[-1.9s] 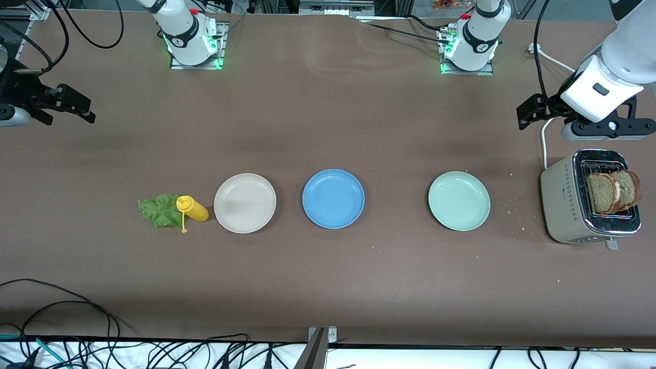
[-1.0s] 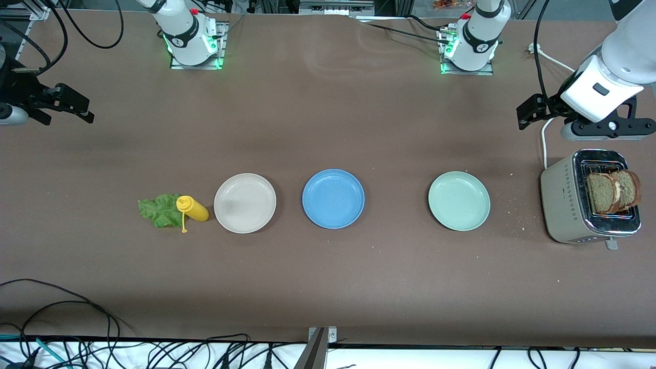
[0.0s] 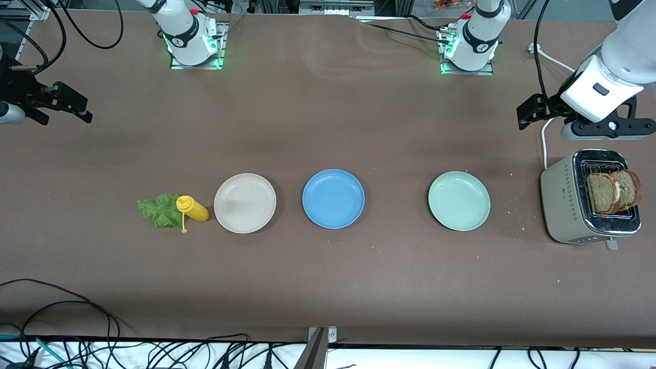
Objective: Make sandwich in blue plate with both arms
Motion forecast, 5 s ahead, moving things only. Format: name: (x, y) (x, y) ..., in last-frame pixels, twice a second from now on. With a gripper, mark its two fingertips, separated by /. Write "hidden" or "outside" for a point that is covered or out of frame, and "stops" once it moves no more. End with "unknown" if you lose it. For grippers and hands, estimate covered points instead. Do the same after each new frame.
slice of brown bread: (603, 193) (603, 193) (603, 193) (603, 193) (603, 193) (603, 193) (603, 193) (583, 189) (558, 183) (516, 177) (412, 179)
robot's left gripper: (522, 125)/(564, 125) (522, 125)/(564, 125) (540, 130)/(582, 128) (586, 162)/(626, 160) (608, 190)/(646, 188) (596, 190)/(628, 188) (601, 183)/(611, 183) (611, 180)/(615, 180) (610, 166)/(614, 167) (531, 162)/(534, 164) (416, 167)/(418, 169)

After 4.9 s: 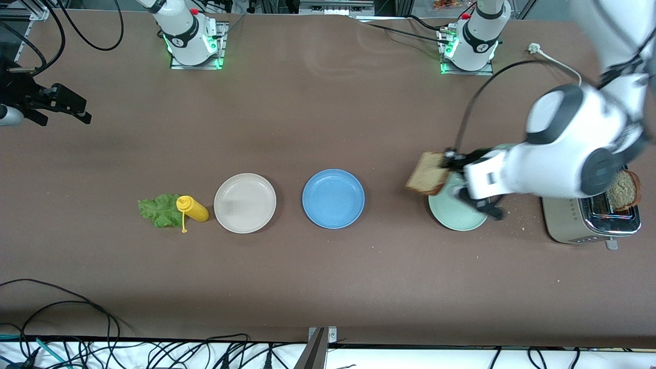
slice of brown bread: (427, 173) (368, 196) (344, 198) (337, 191) (339, 196) stops
robot's left gripper: (442, 163)/(445, 165) (377, 188)/(379, 189) (355, 193)/(357, 193) (347, 184)/(350, 186) (372, 199)/(387, 206) (426, 208)/(448, 220) (496, 194)/(529, 208) (521, 146)/(562, 157) (525, 129)/(563, 139) (530, 124)/(572, 132) (530, 114)/(572, 123)
robot's right gripper: (47, 122)/(87, 120) (47, 122)/(87, 120) (42, 124)/(81, 123) (39, 124)/(78, 125) (38, 125)/(77, 125) (40, 126)/(80, 126) (79, 139)/(116, 138) (109, 178)/(143, 177) (115, 209)/(146, 204) (134, 222)/(162, 218) (150, 227)/(173, 223)

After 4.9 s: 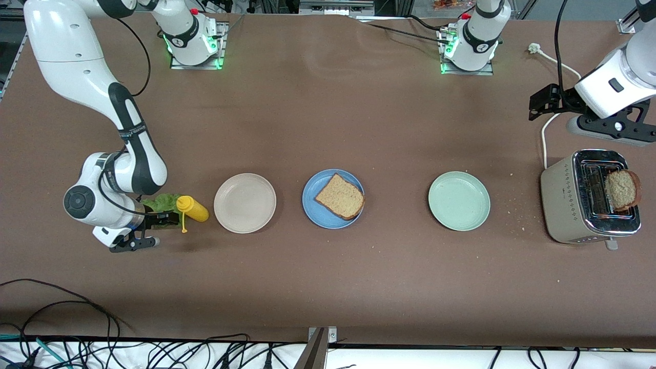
green lettuce leaf: (161, 210) (160, 207) (155, 191) (150, 176) (171, 162) (225, 163) (283, 171) (332, 175) (336, 182) (339, 189) (342, 194)
robot's right gripper: (148, 226)/(173, 223) (158, 226)/(165, 225) (152, 217)/(153, 217) (141, 196)/(142, 195) (158, 177)/(159, 177) (217, 177)/(217, 177) (279, 185)/(280, 185) (328, 184)/(329, 184) (332, 191)/(332, 191) (337, 201)/(338, 201) (328, 213)/(329, 213)

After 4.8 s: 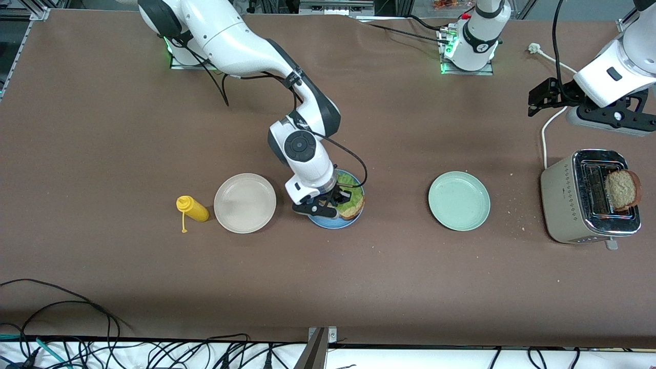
robot's right gripper: (334, 205)/(335, 205) (324, 217)/(329, 218) (319, 212)/(343, 214) (295, 211)/(324, 206) (246, 218)/(274, 204) (200, 217)/(223, 195) (171, 214)/(189, 187) (155, 217)/(165, 185) (142, 218)/(146, 187) (151, 222)/(154, 192) (163, 231)/(169, 203)

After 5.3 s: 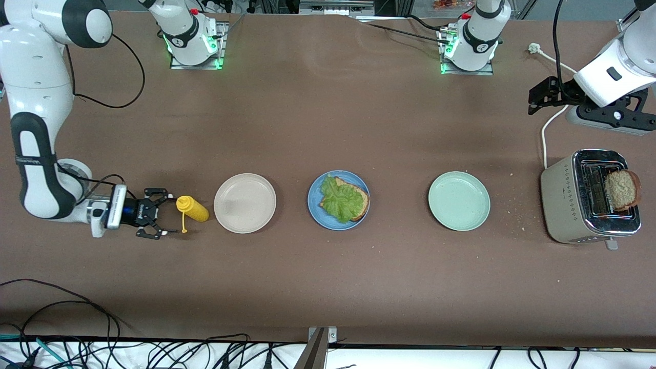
yellow mustard bottle: (193, 209) (193, 209) (193, 210) (197, 212) (198, 215) (205, 215) (228, 204) (255, 186) (276, 171) (283, 169) (293, 180)
robot's left gripper: (532, 110)/(573, 118) (531, 110)/(573, 118) (531, 110)/(573, 118) (531, 110)/(573, 118) (530, 108)/(571, 115) (519, 105)/(561, 114) (523, 105)/(564, 114) (524, 105)/(565, 114) (529, 105)/(570, 113) (534, 105)/(576, 113) (534, 105)/(575, 112)
robot's right gripper: (178, 229)/(182, 201) (192, 227)/(194, 200) (200, 221)/(201, 205) (205, 216)/(205, 211) (199, 217)/(199, 213) (204, 215)/(204, 211) (216, 204)/(217, 200) (249, 185)/(251, 181) (262, 171)/(263, 167) (266, 166)/(267, 162) (280, 179)/(281, 176)

